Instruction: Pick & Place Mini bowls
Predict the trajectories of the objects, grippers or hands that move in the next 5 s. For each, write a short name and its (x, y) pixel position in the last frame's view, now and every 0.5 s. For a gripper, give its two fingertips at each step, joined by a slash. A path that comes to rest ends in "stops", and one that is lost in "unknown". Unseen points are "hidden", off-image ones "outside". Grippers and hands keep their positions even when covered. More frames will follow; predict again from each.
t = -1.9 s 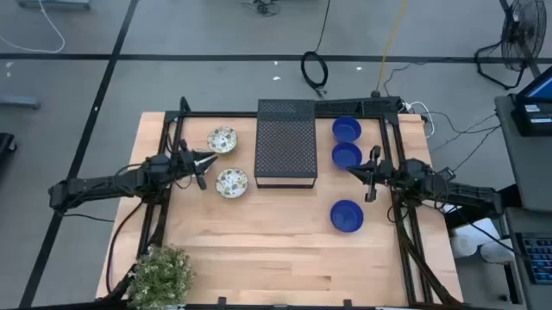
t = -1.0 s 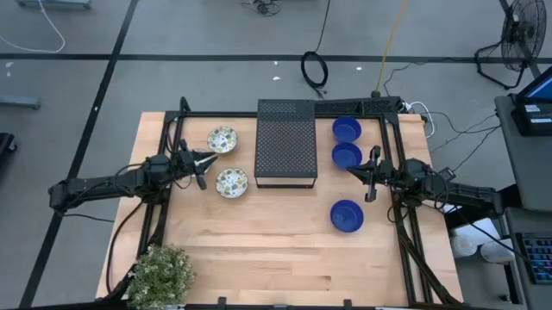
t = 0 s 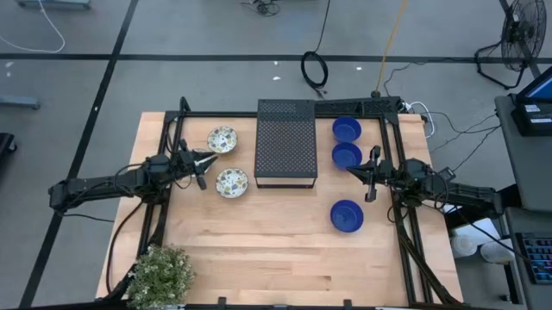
robot's right gripper: (348, 168)/(348, 168) (348, 168)/(348, 168) (348, 168)/(348, 168) (348, 168)/(348, 168) (348, 168)/(348, 168) (348, 168)/(348, 168) (348, 168)/(348, 168) (348, 168)/(348, 168) (350, 166)/(350, 166) (361, 173)/(361, 173) (395, 213)/(395, 213)

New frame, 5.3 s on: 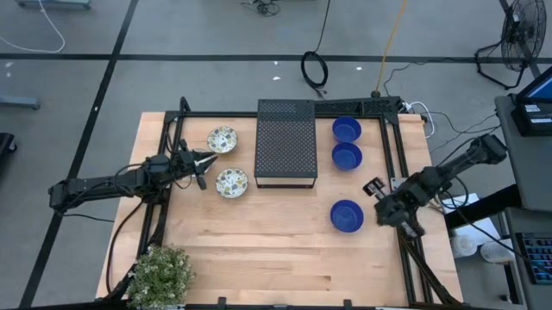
blue mini bowl: (347, 215) (347, 215) (347, 215) (347, 215) (347, 215) (348, 216) (348, 219) (332, 213) (309, 175) (302, 163) (303, 161)
robot's right gripper: (382, 219)/(381, 218) (336, 232)/(332, 217) (353, 207)/(356, 196) (352, 205)/(356, 196) (351, 207)/(355, 198) (352, 205)/(354, 201) (352, 207)/(352, 207) (332, 197)/(332, 197) (315, 152)/(315, 152) (305, 147)/(305, 147) (308, 143)/(308, 143)

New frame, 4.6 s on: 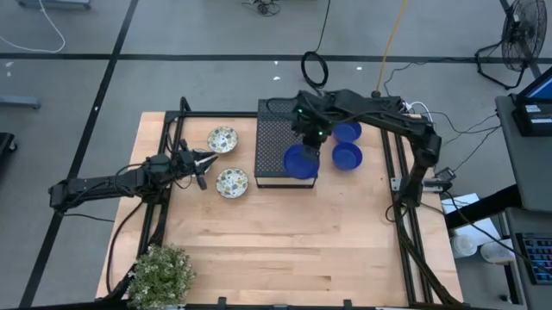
robot's right gripper: (306, 147)/(306, 147) (309, 142)/(309, 142) (312, 147)/(312, 147) (311, 147)/(311, 146) (309, 147)/(310, 145) (308, 141)/(311, 136) (329, 118)/(332, 112) (347, 120)/(351, 114) (360, 126)/(364, 120) (363, 128)/(367, 122) (358, 141)/(360, 135)

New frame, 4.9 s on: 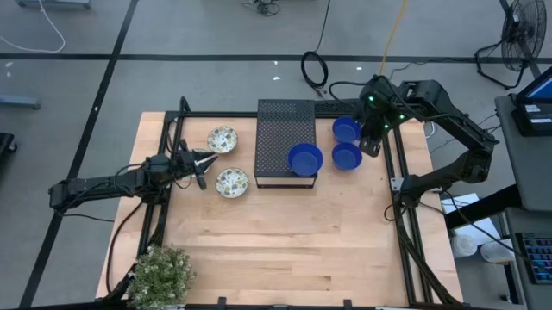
robot's right gripper: (359, 138)/(362, 132) (357, 143)/(360, 137) (360, 158)/(363, 153) (359, 164)/(361, 159) (351, 167)/(352, 161) (345, 169)/(346, 163) (347, 163)/(349, 157) (347, 160)/(350, 155) (340, 163)/(343, 159) (338, 167)/(340, 161) (338, 168)/(341, 162)

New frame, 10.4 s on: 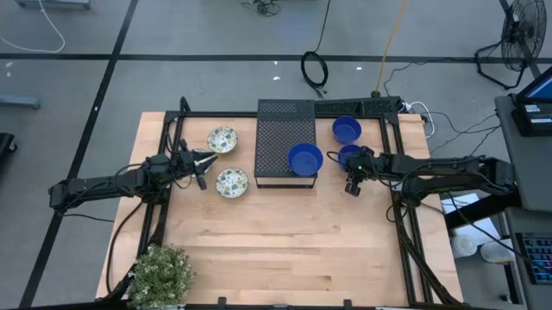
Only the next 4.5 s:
blue mini bowl: (352, 158) (352, 158) (351, 159) (349, 160) (347, 162) (346, 163) (345, 165) (344, 167) stops
robot's right gripper: (345, 169)/(345, 169) (345, 169)/(345, 169) (342, 170)/(342, 169) (342, 171)/(342, 170) (340, 175)/(340, 175) (340, 175)/(340, 175) (339, 178)/(339, 178) (339, 179)/(339, 179) stops

